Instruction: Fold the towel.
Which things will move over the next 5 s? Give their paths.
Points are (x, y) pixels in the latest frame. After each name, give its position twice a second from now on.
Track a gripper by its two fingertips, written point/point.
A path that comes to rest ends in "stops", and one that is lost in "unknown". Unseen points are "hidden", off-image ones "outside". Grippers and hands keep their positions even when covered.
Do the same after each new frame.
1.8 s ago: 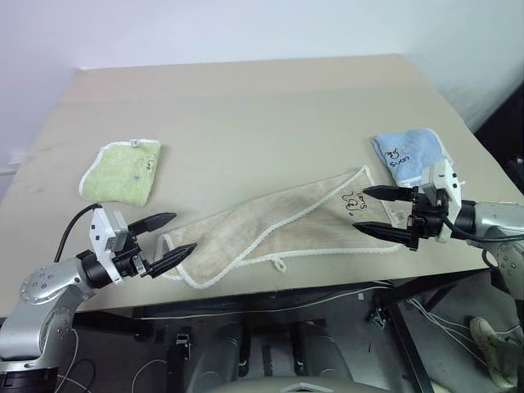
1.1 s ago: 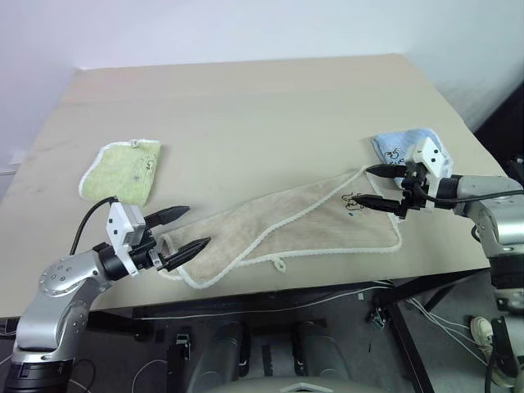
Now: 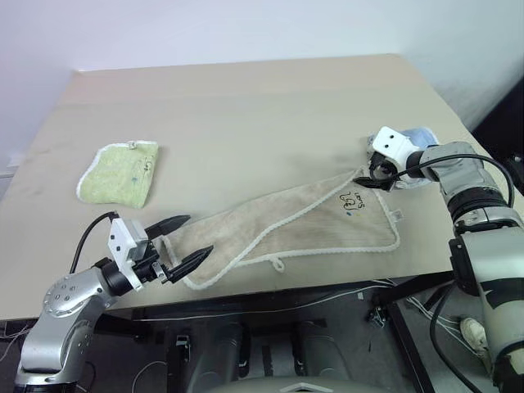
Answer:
beige towel with white trim: (285, 227) (285, 227) (284, 221) (282, 208) (280, 196) (284, 181) (288, 167) (289, 163) (289, 164) stops
left gripper: (191, 216)/(214, 246) (200, 206)/(225, 237) (205, 203)/(229, 235) (207, 208)/(229, 241) (210, 216)/(229, 251) (223, 219)/(239, 255) (236, 221)/(248, 260) (242, 229)/(249, 270) (246, 245)/(248, 270) (244, 250)/(244, 258) (234, 235)/(234, 239)
right gripper: (368, 165)/(352, 180) (360, 169)/(351, 177) (356, 156)/(353, 160) (361, 118)/(358, 123) (364, 85)/(362, 92) (367, 55)/(364, 63) (370, 25)/(366, 34) (370, 18)/(366, 27) (371, 21)/(366, 29) stops

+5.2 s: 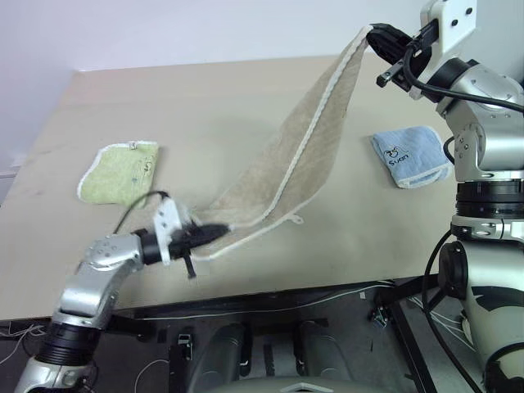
beige towel with white trim: (284, 166) (257, 121) (239, 86) (253, 138) (266, 191) (269, 215) (267, 220) stops
left gripper: (229, 227)/(229, 230) (158, 123)/(159, 126) (106, 46)/(106, 49) (119, 132)/(120, 135) (133, 218)/(133, 221) (109, 246)/(109, 248) (143, 249)/(145, 272) (165, 242)/(167, 275) (176, 254)/(175, 279) (181, 265)/(179, 275) (181, 266)/(181, 272)
right gripper: (371, 25)/(367, 34) (381, 22)/(377, 29) (392, 27)/(388, 34) (404, 113)/(401, 119) (415, 199)/(413, 204) (419, 220)/(418, 226) (398, 221)/(398, 227) (389, 218)/(389, 223) (386, 215)/(386, 221) stops

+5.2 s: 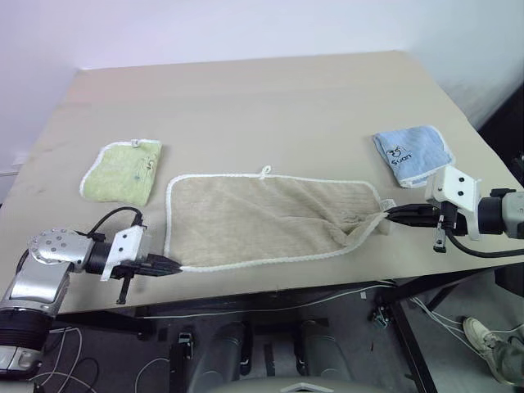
beige towel with white trim: (267, 219) (264, 222) (259, 229) (255, 235) (253, 226) stops
left gripper: (182, 266)/(182, 270) (165, 249)/(165, 252) (143, 251)/(143, 255) (122, 254)/(122, 257) (136, 218)/(136, 221) (142, 207)/(145, 214) (143, 197)/(152, 212) (163, 200)/(174, 222) (183, 202)/(196, 232) (201, 216)/(212, 246) (207, 221)/(219, 254)
right gripper: (384, 211)/(385, 217) (385, 215)/(386, 221) (387, 221)/(386, 226) (388, 226)/(387, 232) (365, 197)/(364, 201) (356, 190)/(353, 195) (351, 185)/(346, 198) (366, 198)/(366, 206) (382, 210)/(386, 214) (370, 220)/(375, 224) (364, 221)/(367, 225)

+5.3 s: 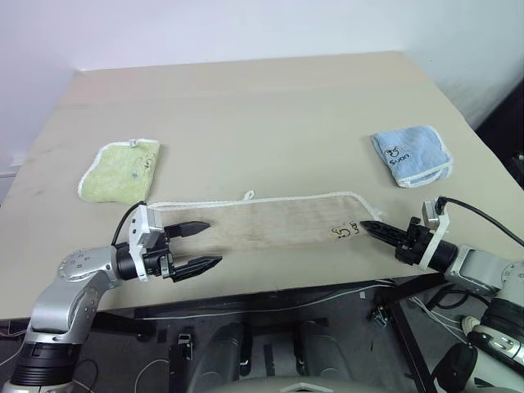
beige towel with white trim: (253, 222) (245, 223) (233, 223) (227, 223) (224, 225) (221, 226) stops
left gripper: (210, 224)/(223, 258) (206, 219)/(218, 251) (210, 220)/(223, 254) (211, 221)/(225, 254) (207, 224)/(221, 257) (203, 227)/(217, 259) (201, 225)/(215, 258) (199, 222)/(214, 255) (196, 222)/(212, 253) (199, 210)/(216, 239) (210, 206)/(222, 228)
right gripper: (359, 222)/(363, 226) (338, 213)/(341, 216) (299, 211)/(301, 213) (272, 216)/(274, 227) (259, 218)/(259, 241) (246, 220)/(244, 256) (257, 215)/(256, 240) (277, 223)/(277, 227) (253, 206)/(253, 210) (241, 191)/(240, 195) (257, 183)/(250, 194)

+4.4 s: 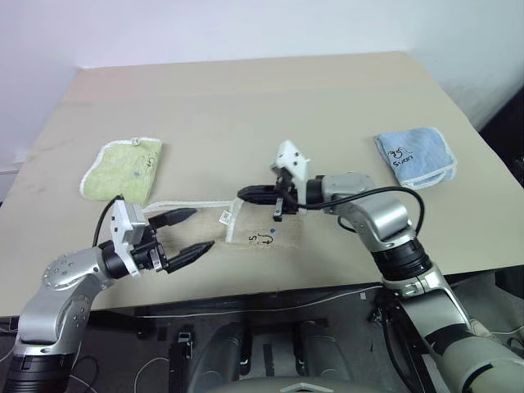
left gripper: (196, 210)/(215, 242) (208, 207)/(221, 230) (220, 204)/(227, 218) (237, 203)/(240, 209) (247, 206)/(249, 210) (246, 209)/(249, 215) (209, 206)/(220, 216) (119, 227)/(143, 228) (136, 250)/(141, 244) (129, 256)/(143, 229) (138, 254)/(145, 237)
right gripper: (237, 192)/(237, 196) (254, 185)/(248, 194) (271, 177)/(259, 192) (276, 178)/(264, 193) (272, 191)/(266, 199) (267, 205)/(264, 210) (268, 202)/(262, 217) (264, 195)/(260, 231) (268, 194)/(265, 231) (278, 191)/(274, 227) (281, 189)/(275, 224)

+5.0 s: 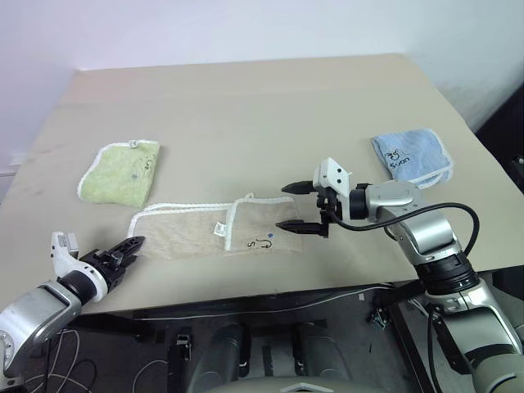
beige towel with white trim: (218, 228) (218, 226) (236, 218) (255, 216) (262, 221) (264, 221) (263, 222) stops
left gripper: (138, 254)/(145, 237) (135, 233)/(139, 227) (187, 204)/(190, 200) (251, 194)/(254, 192) (286, 213)/(289, 211) (293, 213)/(296, 212) (265, 200)/(266, 201) (246, 192)/(246, 195) (243, 225)/(243, 228) (227, 195)/(237, 209) (200, 196)/(220, 221)
right gripper: (281, 189)/(275, 224) (288, 187)/(282, 222) (313, 186)/(303, 218) (337, 186)/(324, 216) (351, 188)/(333, 217) (340, 184)/(323, 211) (297, 186)/(290, 199) (262, 188)/(261, 190) (260, 219)/(259, 221) (293, 193)/(283, 209) (298, 203)/(298, 208)

